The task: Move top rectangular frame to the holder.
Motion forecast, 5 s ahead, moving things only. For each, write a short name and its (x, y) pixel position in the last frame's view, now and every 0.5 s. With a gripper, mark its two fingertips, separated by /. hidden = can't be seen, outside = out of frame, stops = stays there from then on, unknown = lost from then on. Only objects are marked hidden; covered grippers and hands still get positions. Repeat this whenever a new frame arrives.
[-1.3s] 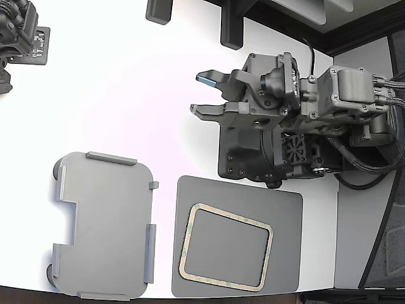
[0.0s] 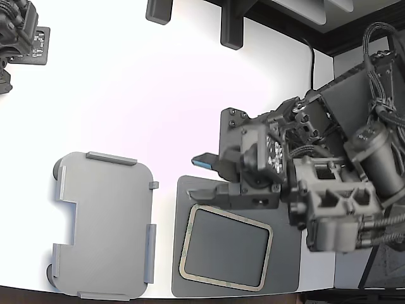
beige rectangular frame: (227, 248) (227, 248) (227, 248) (226, 248) (226, 249) (226, 249) (227, 251) (231, 259) (198, 264) (135, 239) (125, 232)
robot gripper: (192, 161)/(188, 193) (202, 179)/(199, 204) (211, 198)/(209, 216) (219, 212)/(217, 224) (217, 213)/(216, 222) (216, 214)/(214, 220) (217, 215)/(215, 219) (224, 219)/(222, 224) (208, 219)/(206, 224) (167, 204)/(166, 206) (160, 203)/(158, 203)

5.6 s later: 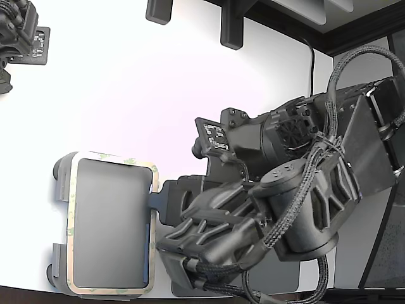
robot gripper: (151, 201)/(149, 199) (148, 203)/(147, 201) (146, 205)/(144, 203) (144, 207)/(142, 205) (144, 206)/(142, 204) (144, 206)/(141, 203) (145, 202)/(138, 193) (149, 190)/(138, 171) (161, 162)/(150, 152) (179, 124)/(170, 135) (196, 86)/(190, 117)

